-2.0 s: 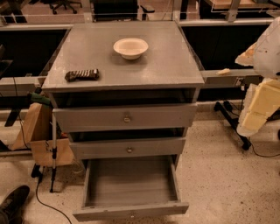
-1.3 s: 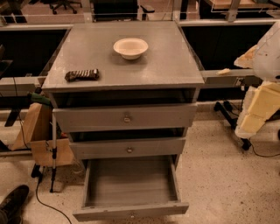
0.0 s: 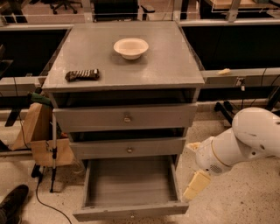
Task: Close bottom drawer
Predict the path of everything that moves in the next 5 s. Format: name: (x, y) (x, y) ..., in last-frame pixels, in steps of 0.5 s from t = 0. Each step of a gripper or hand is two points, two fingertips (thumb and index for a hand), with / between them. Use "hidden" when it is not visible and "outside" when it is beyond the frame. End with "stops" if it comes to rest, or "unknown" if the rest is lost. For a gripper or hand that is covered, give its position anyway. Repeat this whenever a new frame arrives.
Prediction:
robot gripper: (186, 146)/(185, 200) (186, 146)/(184, 200) (179, 157)/(173, 207) (172, 177)/(166, 215) (166, 201)/(161, 218) (162, 208)/(160, 218) (157, 214)/(158, 217) (155, 212)/(155, 216) (154, 210)/(151, 218) (155, 209)/(149, 221) (156, 208)/(151, 222)

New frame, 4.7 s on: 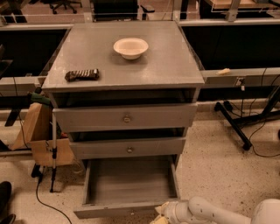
gray wooden drawer: (131, 188) (131, 187) (131, 187) (131, 187) (131, 186) (131, 185) (131, 185) (131, 184) (131, 182) (131, 180) (131, 177)
robot gripper: (155, 208)/(150, 222) (156, 208)/(151, 222) (155, 207)/(150, 221) (152, 208)/(149, 216) (148, 207)/(148, 211) (145, 205)/(147, 208) (144, 204)/(146, 208) (144, 203)/(146, 206) (145, 202)/(146, 205) (148, 195)/(143, 208) (152, 189)/(141, 212)

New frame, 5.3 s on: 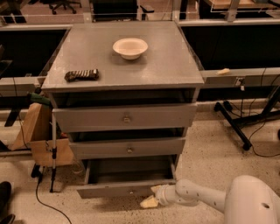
robot gripper: (151, 188)/(141, 205) (143, 188)/(142, 195) (140, 187)/(141, 190) (139, 186)/(141, 189) (140, 187)/(141, 190) (140, 188)/(142, 191) (141, 188)/(142, 192) (142, 187)/(140, 194) (145, 185)/(135, 203) (146, 183)/(136, 202) (147, 184)/(137, 200)
human hand: outside outside outside outside (0, 149)/(12, 151) (0, 149)/(19, 151) (0, 144)/(16, 145) (0, 137)/(9, 139) (0, 135)/(6, 136) (0, 135)/(5, 135) outside

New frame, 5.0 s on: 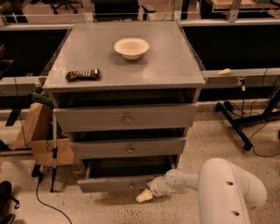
robot gripper: (147, 184)/(137, 200) (145, 185)/(141, 192) (143, 186)/(145, 189) (142, 185)/(144, 189) (142, 184)/(144, 188) (142, 183)/(144, 187) (142, 182)/(143, 185) (142, 181)/(144, 184) (143, 179)/(140, 183) (147, 176)/(135, 190) (147, 176)/(134, 192)

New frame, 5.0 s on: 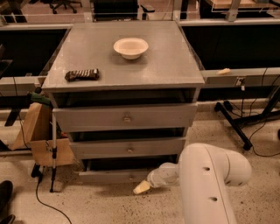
robot gripper: (147, 176)/(134, 192) (148, 176)/(135, 191) (148, 177)/(136, 189) (156, 182)/(157, 187) (162, 180)/(164, 184) (164, 175)/(165, 180) (162, 172)/(164, 176) (161, 171)/(163, 175) (161, 170)/(162, 174) (159, 169)/(161, 173) (159, 167)/(161, 171)

